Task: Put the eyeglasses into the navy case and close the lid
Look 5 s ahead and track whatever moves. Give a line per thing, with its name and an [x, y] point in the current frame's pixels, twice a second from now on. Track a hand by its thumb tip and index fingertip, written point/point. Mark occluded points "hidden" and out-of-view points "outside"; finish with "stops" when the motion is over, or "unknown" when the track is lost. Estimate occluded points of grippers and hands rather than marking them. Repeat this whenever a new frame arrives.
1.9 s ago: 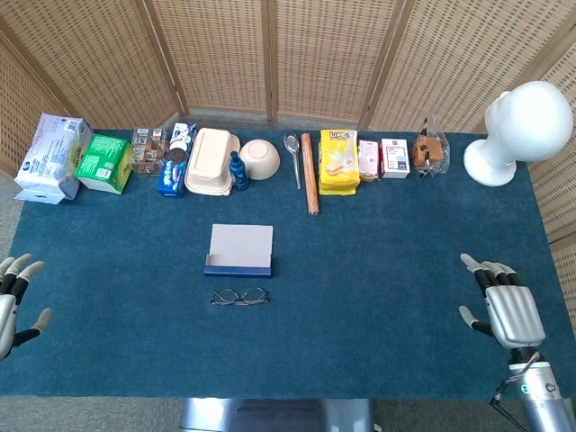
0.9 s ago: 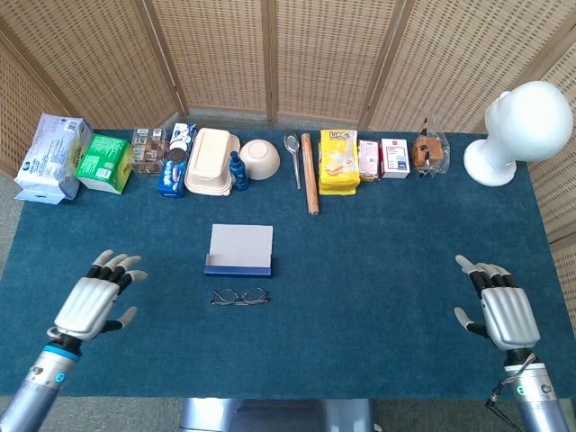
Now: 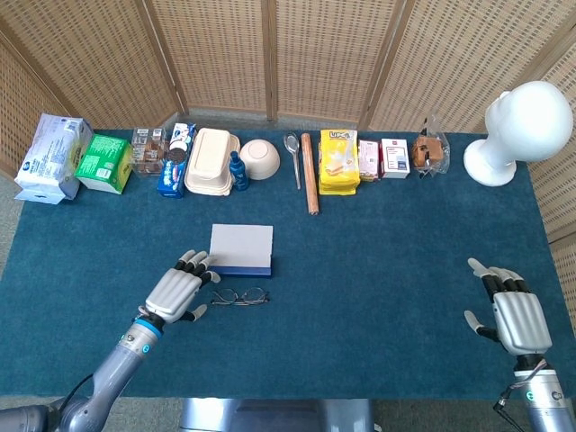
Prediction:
wire-frame eyeglasses: [240, 297] [240, 297] [240, 297] [240, 297] [240, 297] [240, 297] [240, 298] [238, 300] [235, 297] [225, 273] [228, 256]
left robot hand: [205, 306]/[219, 280] [220, 311]/[231, 289] [226, 311]/[236, 292] [229, 309]/[238, 293] [230, 308]/[237, 293] [231, 306]/[239, 292] [235, 304]/[240, 297] [234, 303]/[236, 298] [231, 298]/[232, 295] [225, 274]/[227, 270] [227, 255]/[229, 251]
right robot hand: [466, 311]/[469, 259] [469, 311]/[472, 259] [472, 313]/[477, 261] [475, 313]/[480, 261] [476, 314]/[481, 262] [477, 315]/[482, 263] [480, 315]/[485, 264] [481, 314]/[487, 264] [480, 313]/[487, 263] [480, 312]/[488, 263] [484, 313]/[492, 264]

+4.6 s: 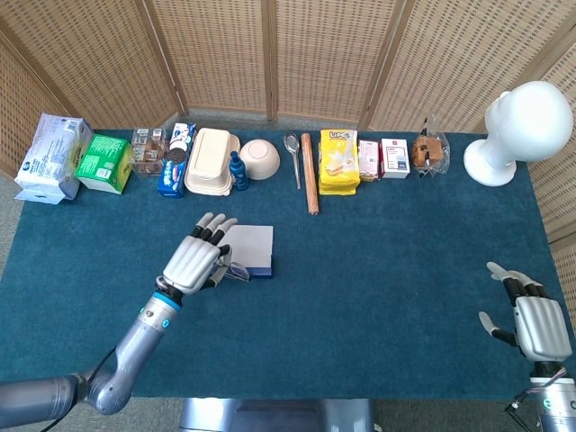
wire-frame eyeglasses: [223, 267] [229, 253] [233, 256] [239, 261] [243, 264] [243, 264] [243, 264] [243, 264] [245, 274] [248, 277] [248, 277]
navy glasses case with grey lining: [239, 252] [239, 252] [239, 252] [239, 252] [239, 252] [239, 252] [239, 252] [239, 252] [239, 263] [240, 267] [240, 267]
left robot hand: [224, 268]/[226, 264] [228, 252]/[229, 247] [233, 256]/[235, 252] [235, 260]/[239, 253] [229, 257]/[235, 246] [221, 257]/[222, 243] [224, 268]/[221, 250] [226, 278]/[218, 257] [233, 301]/[234, 274] [248, 318]/[250, 295] [218, 276]/[230, 238]
right robot hand: [481, 312]/[488, 263] [485, 313]/[493, 265] [490, 315]/[498, 266] [490, 315]/[499, 266] [489, 315]/[498, 266] [483, 313]/[491, 264] stops

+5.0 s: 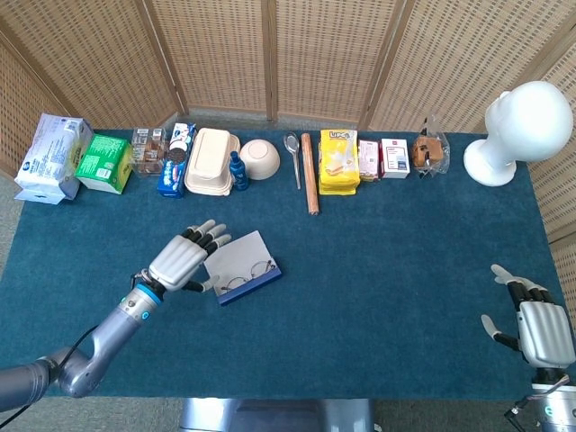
wire-frame eyeglasses: [248, 277] [248, 277] [249, 278] [253, 284] [255, 286] [255, 286] [253, 286] [249, 285] [230, 283] [214, 296] [205, 304]
navy glasses case with grey lining: [240, 267] [240, 267] [240, 269] [242, 276] [243, 279] [243, 279] [241, 279] [237, 280] [218, 284] [202, 303] [195, 315]
left robot hand: [218, 276]/[230, 238] [215, 275]/[234, 237] [215, 283]/[234, 249] [233, 299]/[255, 263] [260, 308]/[282, 268] [285, 313]/[306, 275] [295, 313]/[313, 278] [295, 307]/[311, 274] [271, 293]/[284, 261] [240, 297]/[252, 263] [225, 305]/[237, 269]
right robot hand: [482, 316]/[492, 266] [486, 316]/[496, 266] [486, 316]/[496, 266] [491, 318]/[502, 268] [494, 321]/[507, 270] [499, 322]/[512, 272] [503, 324]/[518, 274] [506, 325]/[521, 275] [500, 323]/[513, 274] [490, 320]/[501, 270] [484, 319]/[495, 269]

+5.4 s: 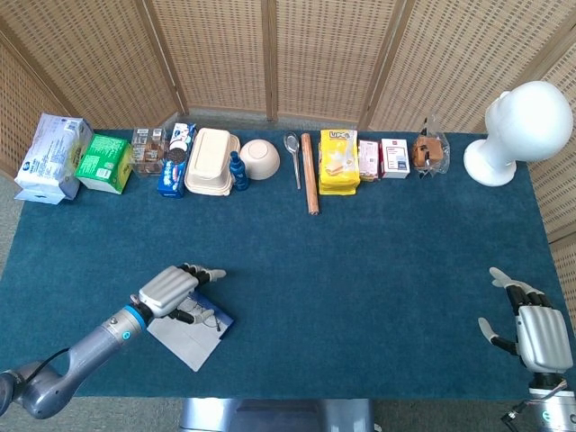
wire-frame eyeglasses: [197, 311] [197, 311] [197, 311] [197, 311] [203, 316] [214, 325] [220, 332] stops
navy glasses case with grey lining: [189, 325] [189, 325] [189, 325] [189, 325] [196, 331] [208, 342] [215, 349] stops
left robot hand: [213, 311]/[225, 274] [179, 295]/[189, 251] [164, 289]/[173, 246] [167, 285]/[176, 244] [174, 293]/[187, 253] [184, 307]/[200, 268] [189, 310]/[204, 269] [205, 309]/[217, 269] [234, 326]/[248, 291] [249, 344]/[266, 311] [245, 354]/[261, 323]
right robot hand: [480, 319]/[491, 268] [474, 317]/[484, 267] [474, 316]/[485, 266] [480, 316]/[491, 267] [483, 318]/[495, 268] [485, 319]/[498, 269] [486, 320]/[499, 270] [483, 320]/[496, 269] [487, 322]/[501, 271] [492, 324]/[507, 273] [491, 323]/[506, 273]

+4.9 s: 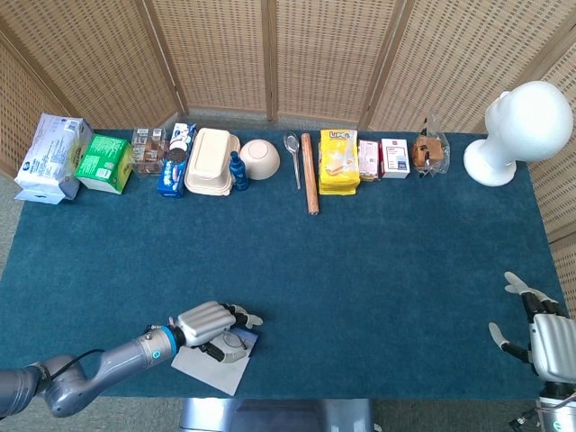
wire-frame eyeglasses: [220, 334] [216, 339] [213, 345] [210, 349] [205, 353] [201, 356] [200, 357] [199, 361] stops
navy glasses case with grey lining: [215, 351] [212, 356] [209, 363] [206, 367] [202, 372] [198, 375] [198, 376] stops
left robot hand: [246, 353]/[262, 322] [241, 358]/[257, 327] [238, 365]/[256, 333] [233, 368]/[251, 336] [225, 368]/[242, 337] [214, 369]/[229, 336] [199, 365]/[212, 333] [193, 371]/[207, 338] [186, 358]/[199, 320] [166, 359]/[173, 313] [148, 375]/[161, 328]
right robot hand: [491, 323]/[506, 273] [491, 324]/[506, 274] [490, 325]/[505, 274] [490, 325]/[505, 274] [488, 325]/[503, 274] [485, 325]/[500, 274] [480, 324]/[493, 273] [480, 325]/[493, 273] [477, 325]/[490, 274] [456, 317]/[467, 264] [427, 306]/[433, 251]

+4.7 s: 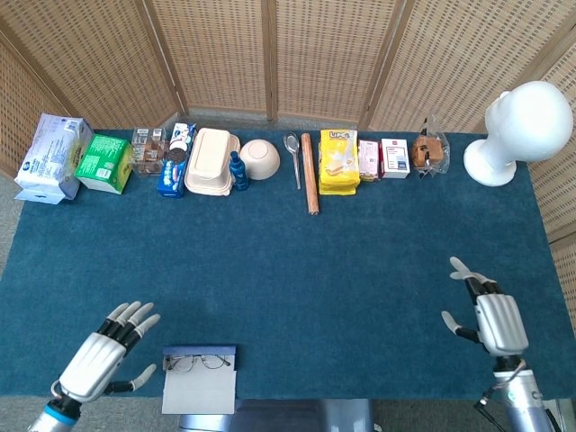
navy glasses case with grey lining: [199, 380] [199, 380] [199, 380] [199, 380] [199, 380] [199, 380] [199, 380] [199, 379] [203, 374] [206, 371] [206, 368]
left robot hand: [155, 365]/[159, 316] [144, 381]/[163, 336] [146, 399]/[170, 356] [157, 407]/[178, 368] [167, 406]/[184, 373] [175, 406]/[190, 374] [178, 406]/[193, 373] [181, 405]/[197, 372] [186, 401]/[203, 368] [184, 395]/[200, 366] [184, 388]/[202, 360]
right robot hand: [443, 312]/[452, 258] [417, 301]/[421, 246] [404, 299]/[406, 242] [403, 301]/[407, 243] [409, 303]/[416, 244] [410, 302]/[420, 242] [416, 304]/[429, 243] [423, 305]/[439, 244] [428, 307]/[446, 245] stops

